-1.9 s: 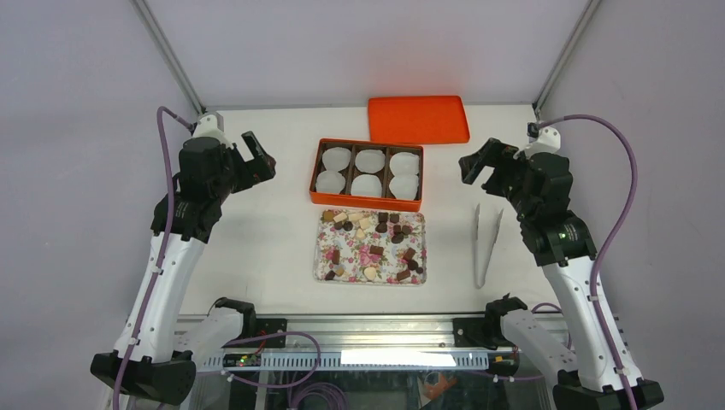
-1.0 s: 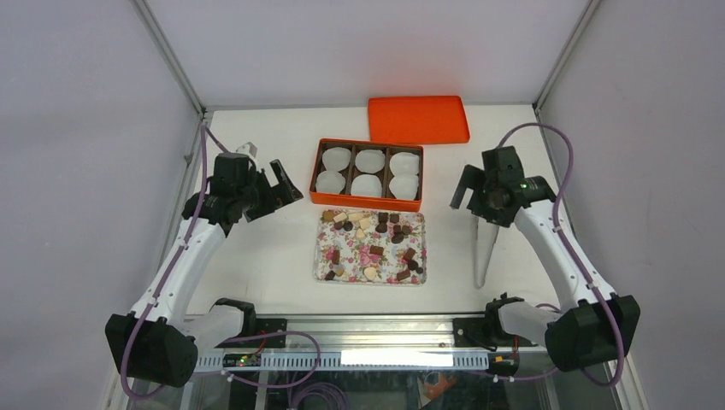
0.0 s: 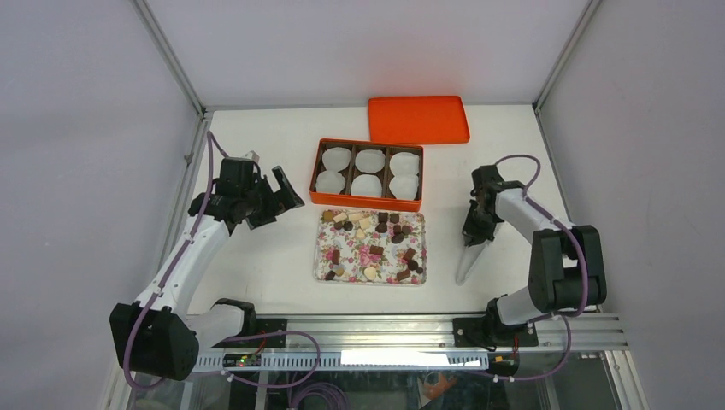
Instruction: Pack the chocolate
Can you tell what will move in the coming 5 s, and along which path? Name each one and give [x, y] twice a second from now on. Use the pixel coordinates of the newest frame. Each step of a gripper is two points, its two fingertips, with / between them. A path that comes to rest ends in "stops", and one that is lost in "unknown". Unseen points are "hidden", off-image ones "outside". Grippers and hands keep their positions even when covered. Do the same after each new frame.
metal tongs: [476, 243] [455, 234] [456, 234] [457, 234] [454, 232] [451, 231] [440, 252] [434, 254] [426, 251] stops
robot's left gripper: [274, 217]/[302, 202] [268, 215]/[297, 200] [252, 208]/[282, 192] stops
robot's right gripper: [467, 244]/[467, 244] [440, 233]/[457, 233] [444, 229]/[477, 237] [445, 238]/[466, 246] [449, 235]/[456, 238] [449, 227]/[452, 228] [432, 259]/[437, 258] [435, 263]/[441, 261] [423, 260]/[434, 257] stops

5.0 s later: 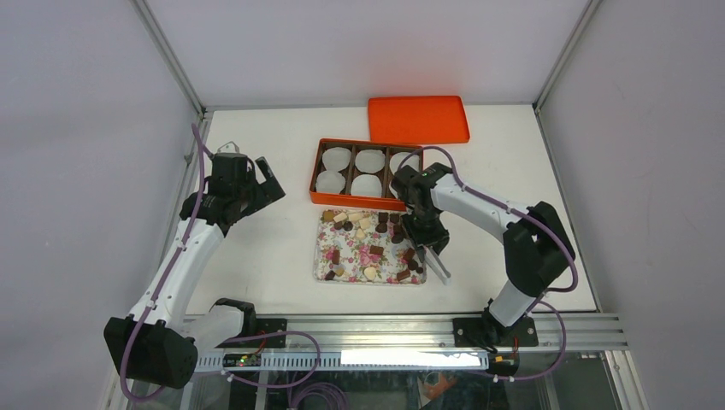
metal tongs: [424, 248] [424, 248] [419, 236] [401, 197] [387, 182] [384, 182] [383, 182] [393, 180] [412, 224] [418, 251] [410, 244]
small brown heart chocolate: [407, 230] [407, 229] hidden hidden hidden hidden [369, 163] stops
robot's right gripper: [423, 260]/[435, 255] [422, 259]/[431, 256] [418, 247]/[427, 244] [398, 208]/[408, 206] [384, 190]/[393, 188] [382, 191]/[391, 189] [380, 189]/[391, 187] [381, 181]/[393, 179] [419, 248]/[430, 246] [414, 263]/[427, 259] [406, 256]/[419, 252]

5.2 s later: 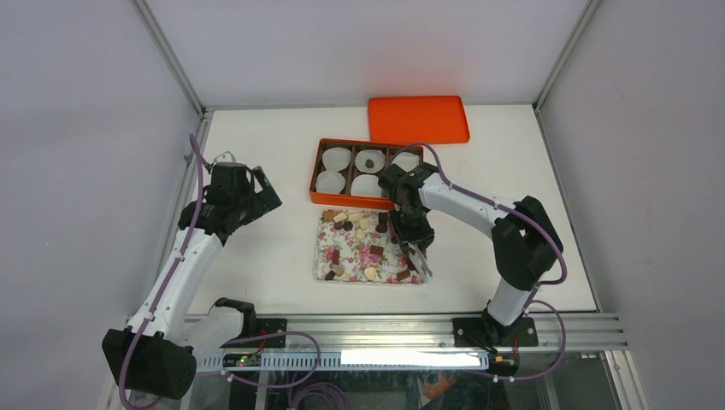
metal tongs: [410, 245] [410, 242] [411, 236] [412, 242] [411, 242] [410, 245] [410, 244] [407, 233] [393, 209] [383, 200] [382, 200]
robot's right gripper: [407, 256]/[419, 252] [408, 253]/[418, 250] [408, 246]/[416, 243] [410, 253]/[420, 250] [408, 255]/[420, 251] [409, 257]/[420, 253] [410, 255]/[419, 252] [408, 250]/[417, 247] [386, 207]/[395, 204] [382, 208]/[391, 206] [379, 209]/[388, 207]

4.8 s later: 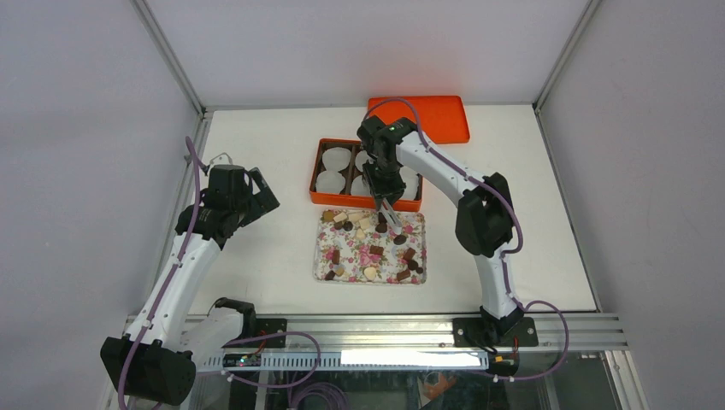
metal tongs: [383, 200] [382, 200] [397, 207] [412, 225] [413, 246] [406, 245] [402, 247] [403, 244] [407, 213] [410, 189] [410, 185]
robot's right gripper: [380, 208]/[388, 206] [379, 209]/[388, 207] [380, 208]/[391, 205] [417, 245]/[427, 243] [409, 256]/[419, 254] [403, 256]/[414, 253] [401, 253]/[411, 251] [402, 254]/[412, 251] [398, 229]/[408, 226] [408, 187]/[418, 186] [408, 193]/[419, 192]

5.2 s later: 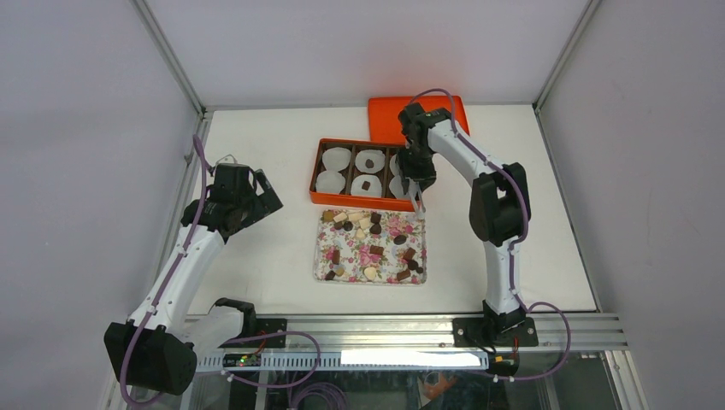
metal tongs: [410, 186] [416, 182] [425, 215] [430, 244] [425, 248] [419, 249] [417, 250] [417, 249] [419, 228] [423, 205] [421, 204]
robot's right gripper: [407, 192]/[420, 191] [410, 187]/[422, 187] [424, 229]/[434, 228] [428, 260]/[437, 257] [425, 264]/[435, 260] [416, 257]/[429, 251] [415, 258]/[428, 252] [417, 257]/[426, 252] [419, 241]/[429, 237] [420, 212]/[430, 209] [421, 211]/[431, 208]

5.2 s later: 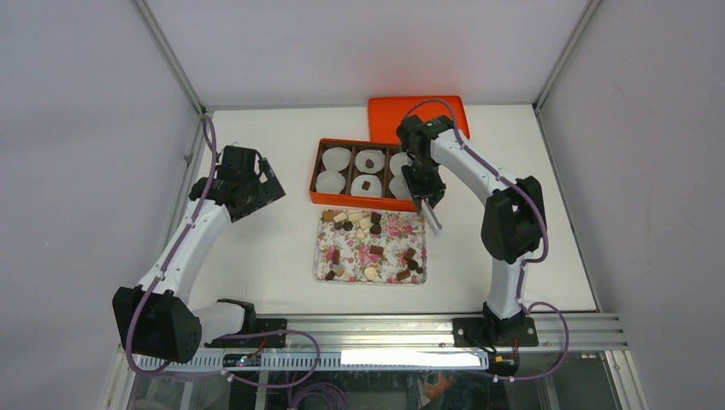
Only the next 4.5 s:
metal tongs: [420, 203] [420, 204] [418, 203] [416, 240] [411, 269] [404, 267] [393, 254] [371, 215] [353, 179] [347, 177]
robot's right gripper: [421, 211]/[430, 208] [421, 214]/[431, 211] [418, 213]/[429, 210] [417, 243]/[428, 239] [412, 283]/[423, 276] [403, 274]/[415, 265] [404, 266]/[406, 264] [368, 212]/[374, 209] [354, 184]/[361, 181] [348, 181]/[354, 180]

